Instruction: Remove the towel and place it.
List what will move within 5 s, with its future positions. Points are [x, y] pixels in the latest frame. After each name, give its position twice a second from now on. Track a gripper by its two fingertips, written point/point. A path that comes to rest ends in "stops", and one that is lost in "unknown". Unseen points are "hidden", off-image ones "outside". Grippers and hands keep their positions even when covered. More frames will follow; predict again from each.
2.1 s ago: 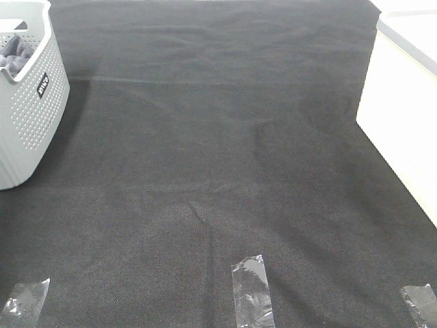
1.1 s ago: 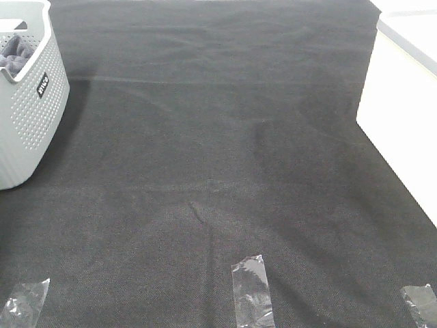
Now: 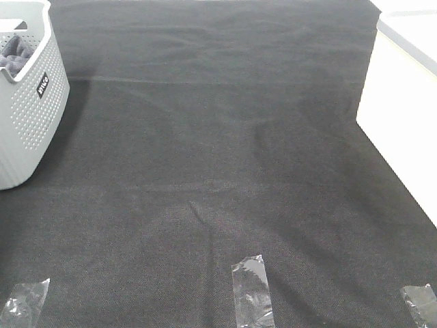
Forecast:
grey-purple towel: [14, 57] [14, 56] [12, 42] [56, 49] [94, 55] [119, 55] [139, 58] [157, 57] [163, 58] [168, 58] [194, 53]
right gripper: outside outside outside outside [359, 114]/[371, 101] [279, 54]/[294, 19] [253, 55]/[264, 26] [228, 80]/[251, 48] [237, 78]/[250, 61] [246, 67]/[252, 58] [272, 45]/[275, 41]

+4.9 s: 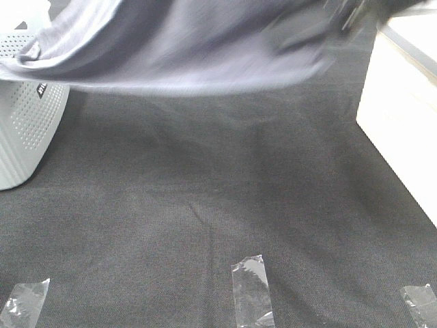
grey-purple towel: [179, 45] [234, 74] [239, 68] [227, 59] [229, 61] [223, 54] [202, 45] [199, 48] [206, 56] [215, 61] [223, 59]

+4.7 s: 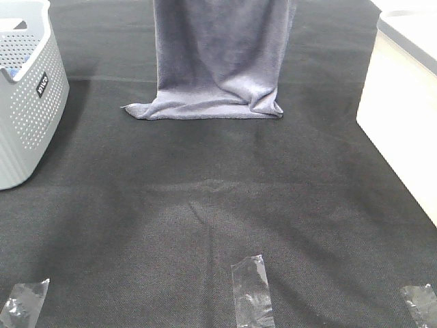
grey-purple towel: [218, 61] [225, 58] [223, 58] [206, 67] [212, 91] [213, 150] [213, 209] [214, 239] stops
left gripper: outside outside outside outside [29, 40]/[33, 34] outside outside outside [55, 327]/[59, 327] [54, 327]/[58, 327] [81, 327]/[87, 327]
right gripper: outside outside outside outside [395, 36]/[399, 40] outside outside outside [399, 327]/[403, 327] [385, 327]/[390, 327] [368, 327]/[374, 327]

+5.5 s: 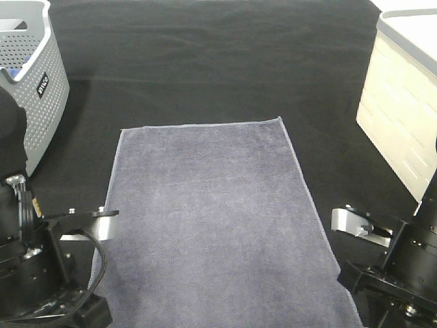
left gripper: [75, 327]/[113, 327] [62, 327]/[124, 327] [68, 327]/[135, 327] [62, 176]/[130, 184] [80, 128]/[130, 127] [84, 130]/[130, 126] [90, 139]/[133, 135] [99, 138]/[139, 134] [108, 138]/[145, 134] [122, 137]/[157, 134] [139, 138]/[159, 138]
right gripper: [348, 327]/[382, 327] [337, 326]/[396, 327] [328, 303]/[391, 311] [301, 140]/[346, 156] [297, 101]/[346, 114] [285, 102]/[330, 111] [277, 112]/[319, 119] [271, 117]/[311, 123] [265, 122]/[303, 127] [254, 127]/[291, 128] [254, 133]/[277, 130]

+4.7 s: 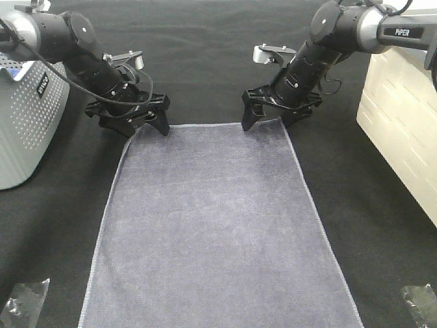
grey-purple towel: [214, 236] [215, 236] [216, 236] [218, 226] [222, 212] [222, 201] [222, 201] [222, 205] [221, 211] stops
left gripper: [130, 137]/[166, 135] [146, 140]/[154, 141] [149, 139]/[153, 140] [152, 108]/[156, 109] [152, 75]/[156, 76] [150, 57]/[154, 58] [151, 57]/[155, 58] [154, 63]/[158, 63] [157, 72]/[161, 72] [157, 79]/[161, 79] [156, 77]/[160, 77]
right gripper: [245, 131]/[283, 126] [262, 135]/[272, 133] [267, 135]/[272, 134] [270, 104]/[274, 103] [272, 65]/[276, 64] [272, 42]/[276, 42] [271, 44]/[275, 44] [271, 56]/[275, 56] [269, 68]/[273, 68] stops

